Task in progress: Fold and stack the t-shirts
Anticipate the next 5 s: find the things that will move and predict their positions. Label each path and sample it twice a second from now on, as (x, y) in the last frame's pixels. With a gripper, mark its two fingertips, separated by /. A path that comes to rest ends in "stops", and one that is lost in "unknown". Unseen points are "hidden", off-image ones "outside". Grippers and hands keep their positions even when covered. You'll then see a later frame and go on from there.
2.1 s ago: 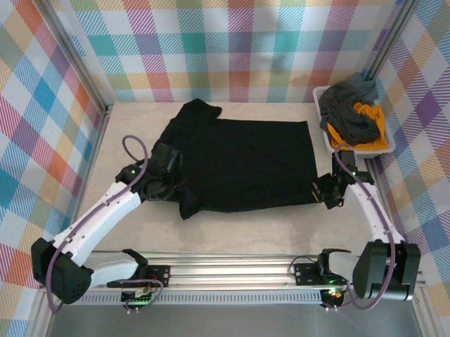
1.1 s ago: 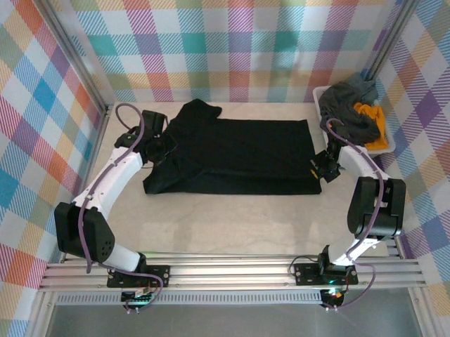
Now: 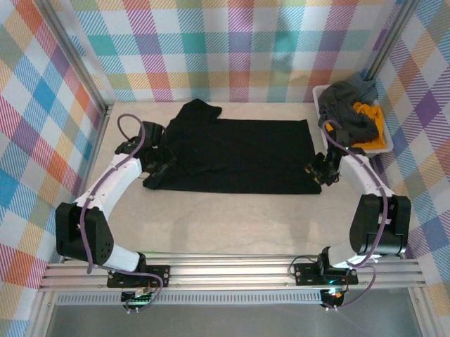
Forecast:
black t-shirt: (231, 154) (231, 154) (231, 154) (229, 162) (227, 170) (226, 177) stops
robot's left gripper: (163, 166)/(170, 160) (151, 188)/(154, 185) (157, 167)/(160, 163) (163, 184)/(165, 181) (151, 202)/(154, 194) (177, 204)/(182, 193) (183, 197)/(185, 194) (200, 171)/(200, 171) (199, 175)/(214, 170) (165, 190)/(170, 184) (144, 203)/(147, 198)
robot's right gripper: (309, 171)/(314, 177) (299, 186)/(304, 190) (298, 178)/(303, 182) (294, 180)/(299, 185) (290, 203)/(297, 209) (288, 181)/(296, 188) (288, 181)/(297, 188) (289, 178)/(297, 185) (288, 178)/(297, 186) (288, 190)/(295, 196) (291, 194)/(298, 199)

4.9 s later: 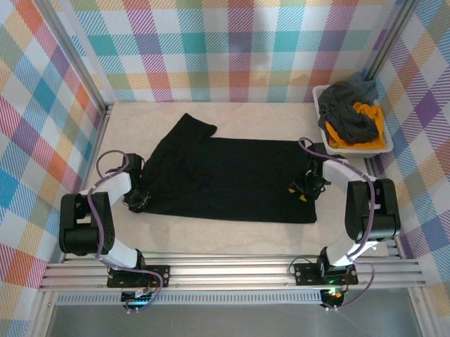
black t-shirt: (224, 178) (220, 182) (216, 185) (213, 187) (209, 190) stops
robot's left gripper: (145, 203)/(148, 198) (138, 217)/(140, 212) (160, 196)/(164, 190) (149, 212)/(152, 206) (144, 146)/(154, 135) (153, 137)/(164, 128) (154, 128)/(166, 121) (159, 131)/(169, 126) (165, 131)/(166, 131) (167, 131)/(168, 131) (159, 127)/(159, 127)
robot's right gripper: (292, 191)/(299, 197) (285, 199)/(293, 204) (282, 198)/(289, 203) (274, 207)/(282, 212) (278, 155)/(287, 162) (285, 139)/(294, 144) (282, 143)/(292, 147) (283, 146)/(293, 150) (284, 142)/(294, 147) (282, 146)/(287, 149) (285, 148)/(286, 149)

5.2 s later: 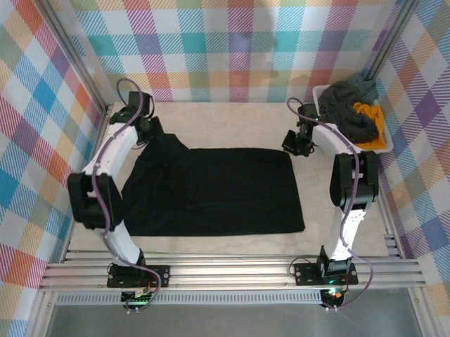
black t-shirt: (207, 190) (209, 197) (210, 204) stops
robot's left gripper: (153, 134)/(153, 134) (139, 174)/(140, 174) (137, 201)/(137, 201) (133, 210)/(133, 209) (131, 212)/(131, 212) (133, 215)/(133, 215) (142, 197)/(152, 189) (157, 196)/(168, 190) (163, 194)/(170, 191) (167, 194)/(167, 194) (178, 217)/(178, 217)
robot's right gripper: (287, 151)/(287, 151) (294, 172)/(294, 173) (296, 179)/(296, 179) (297, 179)/(297, 179) (297, 193)/(297, 193) (296, 191)/(300, 194) (281, 180)/(286, 183) (281, 192)/(286, 195) stops

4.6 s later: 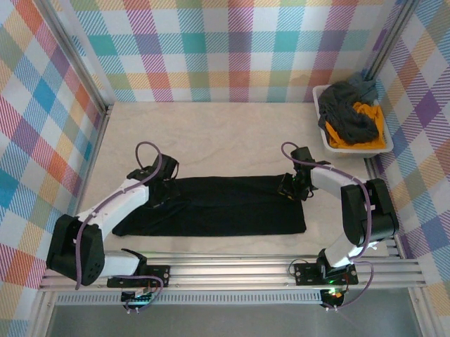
black t-shirt: (211, 206) (211, 207) (211, 207) (210, 202) (210, 192) stops
robot's left gripper: (168, 197)/(168, 196) (179, 219)/(180, 219) (157, 197)/(165, 191) (144, 191)/(150, 186) (147, 175)/(157, 168) (143, 209)/(152, 199) (142, 198)/(148, 191) (147, 197)/(147, 196) (141, 187)/(141, 187) (137, 183)/(137, 182) (143, 177)/(147, 174)
robot's right gripper: (282, 192)/(288, 195) (283, 193)/(289, 196) (282, 185)/(288, 187) (280, 180)/(286, 183) (294, 164)/(299, 167) (280, 181)/(286, 183) (280, 184)/(286, 187) (280, 185)/(286, 187) (280, 185)/(286, 187) (280, 185)/(286, 188) (280, 176)/(286, 178)

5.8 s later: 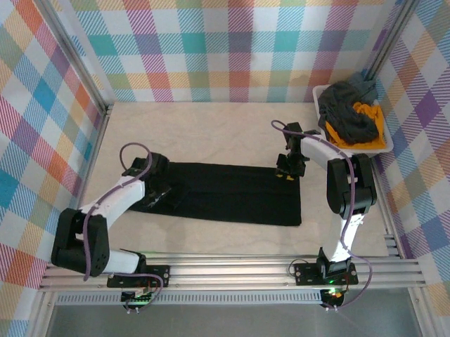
black t-shirt: (211, 192) (216, 188) (233, 173) (234, 174) (235, 174) (236, 174) (236, 174) (233, 174) (228, 178) stops
robot's left gripper: (156, 196)/(159, 194) (174, 196)/(177, 193) (198, 150)/(201, 147) (217, 137)/(220, 135) (206, 174)/(217, 168) (211, 242)/(223, 233) (226, 239)/(230, 236) (220, 235)/(220, 235) (208, 241)/(208, 240) (202, 242)/(203, 242) (202, 242)/(202, 242)
robot's right gripper: (281, 176)/(287, 177) (282, 180)/(288, 182) (269, 207)/(275, 209) (243, 219)/(250, 221) (267, 192)/(277, 198) (274, 206)/(284, 212) (277, 216)/(288, 221) (274, 224)/(285, 227) (268, 232)/(275, 234) (258, 234)/(268, 237) (255, 243)/(264, 245)

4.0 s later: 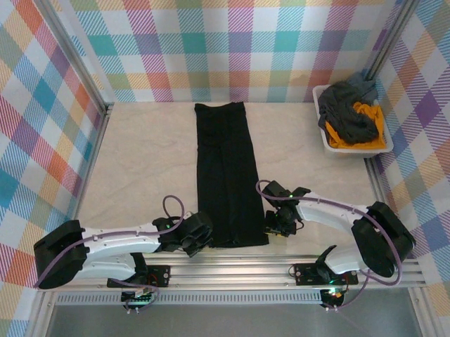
black t-shirt: (228, 178) (226, 179) (225, 180) (225, 169) (225, 159) (224, 149) stops
robot's left gripper: (208, 241)/(208, 241) (202, 242)/(203, 242) (202, 242)/(202, 242) (203, 231)/(203, 231) (200, 185)/(200, 185) (199, 160)/(207, 151) (189, 194)/(201, 181) (194, 197)/(198, 192) (201, 186)/(201, 186) (201, 179)/(201, 179) (199, 183)/(199, 183)
robot's right gripper: (268, 232)/(275, 234) (258, 234)/(267, 237) (255, 243)/(264, 245) (255, 233)/(255, 233) (251, 175)/(251, 175) (247, 144)/(253, 149) (256, 168)/(267, 176) (249, 183)/(258, 192) (243, 179)/(250, 186) (250, 185)/(259, 192) (245, 190)/(252, 194)

